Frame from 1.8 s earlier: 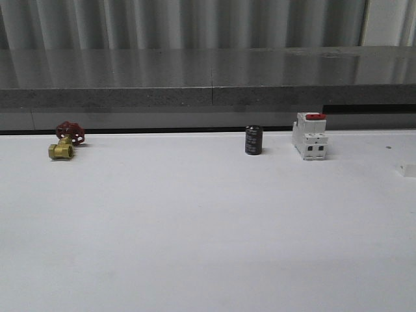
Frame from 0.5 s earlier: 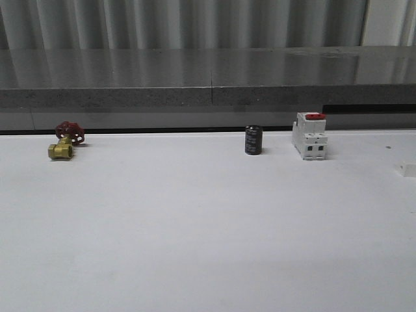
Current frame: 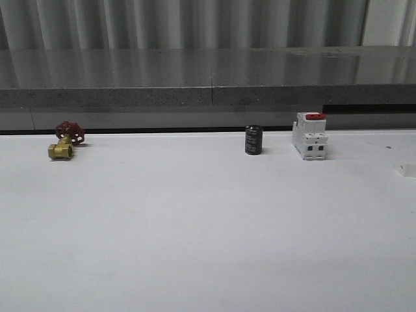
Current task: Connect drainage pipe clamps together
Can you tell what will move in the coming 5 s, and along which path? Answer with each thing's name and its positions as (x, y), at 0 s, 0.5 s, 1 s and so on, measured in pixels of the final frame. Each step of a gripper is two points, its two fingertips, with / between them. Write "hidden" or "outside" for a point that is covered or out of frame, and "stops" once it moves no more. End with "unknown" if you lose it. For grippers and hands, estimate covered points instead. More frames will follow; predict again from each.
white half-ring pipe clamp: hidden hidden hidden hidden hidden hidden (4, 116) (75, 145) (130, 176) (134, 195) (133, 203)
robot's left gripper: outside outside outside outside outside outside outside (39, 134)/(51, 133) (110, 186)/(120, 185) (106, 195)/(117, 195) (94, 197)/(130, 197)

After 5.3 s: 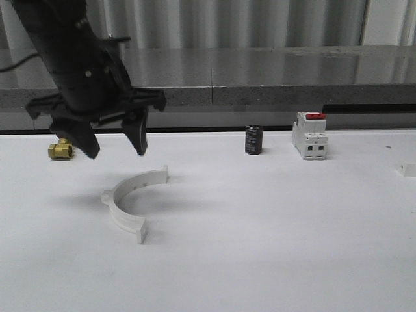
robot's left gripper: (103, 151)/(138, 149) outside/(21, 34) outside outside outside stops

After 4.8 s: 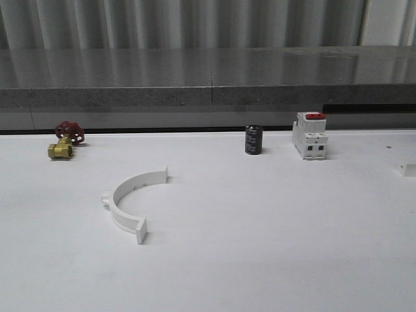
white half-ring pipe clamp: (409, 170) (408, 167) (389, 152) (295, 149) (242, 164) (204, 182) (192, 191) (186, 198) (181, 202) (177, 198) (176, 198)
robot's right gripper: outside outside outside (312, 139)/(328, 139) (239, 167)/(254, 167) (212, 178)/(228, 178) (207, 179)/(222, 180) (204, 186)/(219, 187) (201, 195)/(216, 197) (197, 193)/(212, 195) (196, 193)/(211, 195)

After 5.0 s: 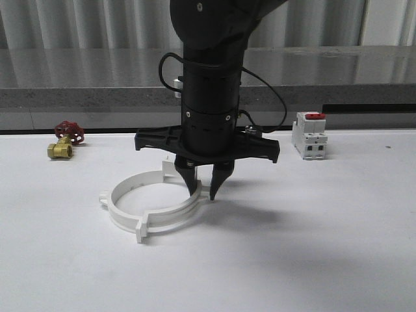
robot's right gripper: (196, 193)/(211, 195) (196, 193)/(211, 195) (196, 193)/(211, 194) (185, 189)/(216, 194) (183, 151)/(215, 156) (301, 43)/(338, 44) outside outside outside outside outside

